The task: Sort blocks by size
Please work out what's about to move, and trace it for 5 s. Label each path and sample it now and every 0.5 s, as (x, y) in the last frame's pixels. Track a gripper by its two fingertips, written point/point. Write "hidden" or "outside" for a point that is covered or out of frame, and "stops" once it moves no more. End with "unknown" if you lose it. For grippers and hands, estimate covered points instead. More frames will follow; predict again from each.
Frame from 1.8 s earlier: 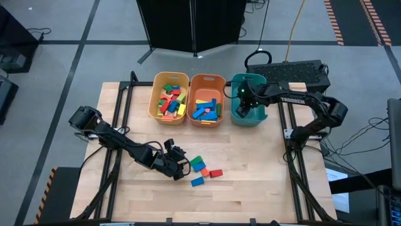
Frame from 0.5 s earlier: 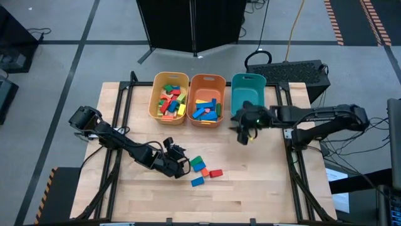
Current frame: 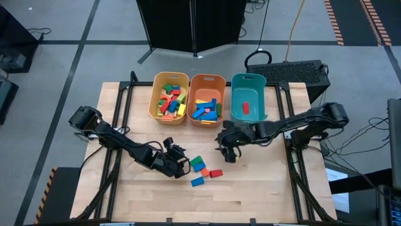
green rectangular block: (195, 161) (195, 161) (195, 161) (196, 160) (199, 159) hidden (233, 126) (241, 113) hidden (249, 110) (246, 112)
robot's right gripper: (216, 148)/(216, 140) (207, 156)/(206, 149) (201, 162)/(199, 155) (201, 162)/(198, 157) (207, 159)/(205, 154) (221, 148)/(219, 143) (239, 129)/(237, 124) (248, 113)/(248, 108) (251, 110)/(251, 106) (252, 113)/(253, 109) (248, 114)/(249, 111)

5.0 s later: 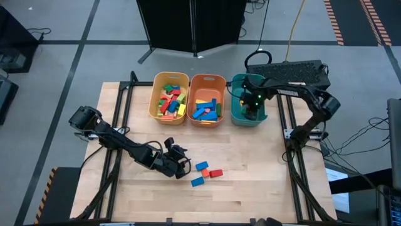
orange triangular block: (205, 172) (205, 172) (205, 172) (205, 172) (205, 172) (205, 172) (205, 172) (205, 172) (204, 172) (214, 155) (225, 134)
robot's right gripper: (248, 114)/(249, 111) (248, 115)/(250, 109) (248, 108)/(251, 101) (246, 110)/(248, 102) (235, 130)/(235, 120) (221, 160)/(218, 150) (212, 174)/(209, 165) (207, 178)/(204, 171) (205, 174)/(205, 173) (211, 170)/(210, 170) (224, 144)/(224, 144)

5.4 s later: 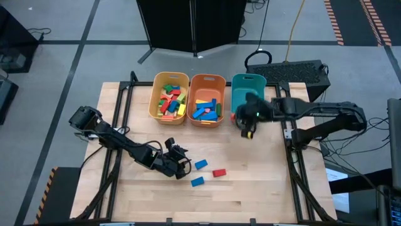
orange triangular block: (234, 117) (240, 110) (246, 104) (248, 100) (246, 100) (243, 99) stops
robot's right gripper: (234, 119)/(234, 118) (245, 97)/(245, 96) (250, 95)/(250, 95) (248, 99)/(248, 98) (247, 99)/(249, 97) (246, 99)/(249, 95) (239, 105)/(241, 100) (230, 122)/(231, 116) (218, 146)/(217, 140) (209, 159)/(208, 153) (202, 167)/(199, 157)

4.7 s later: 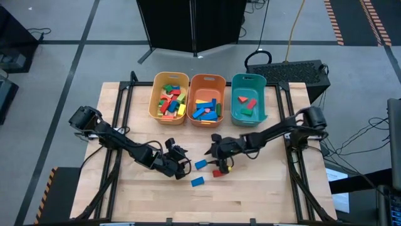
blue rectangular block: (201, 164) (201, 164) (201, 164) (204, 162) (216, 148) (237, 119) (246, 108) stops
robot's right gripper: (206, 162)/(205, 155) (201, 169)/(198, 159) (200, 169)/(198, 162) (201, 167)/(200, 162) (214, 151)/(213, 146) (234, 123)/(234, 117) (247, 111)/(249, 106) (247, 109)/(249, 105) (246, 108)/(249, 103) (245, 105)/(249, 99) (245, 112)/(247, 105)

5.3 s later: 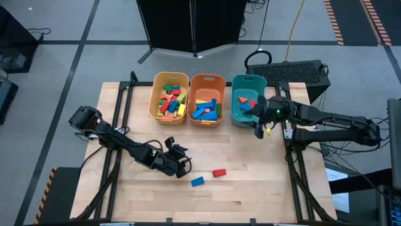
blue rectangular block: (197, 181) (197, 181) (197, 181) (197, 181) (197, 181) (197, 181) (197, 181) (206, 169) (224, 145) (240, 122) (245, 109)
robot's right gripper: (242, 122)/(243, 114) (231, 140)/(231, 131) (218, 162)/(216, 153) (212, 177)/(209, 166) (202, 185)/(199, 173) (201, 184)/(199, 174) (201, 182)/(200, 177) (208, 175)/(207, 170) (228, 150)/(228, 145) (247, 124)/(249, 119) (250, 110)/(253, 106)

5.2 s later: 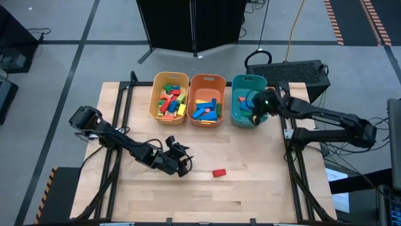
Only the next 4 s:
robot's right gripper: (250, 108)/(252, 104) (249, 108)/(253, 104) (249, 104)/(253, 99) (244, 113)/(246, 107) (235, 139)/(235, 133) (227, 153)/(227, 147) (223, 168)/(222, 162) (220, 176)/(218, 166) (216, 178)/(215, 170)

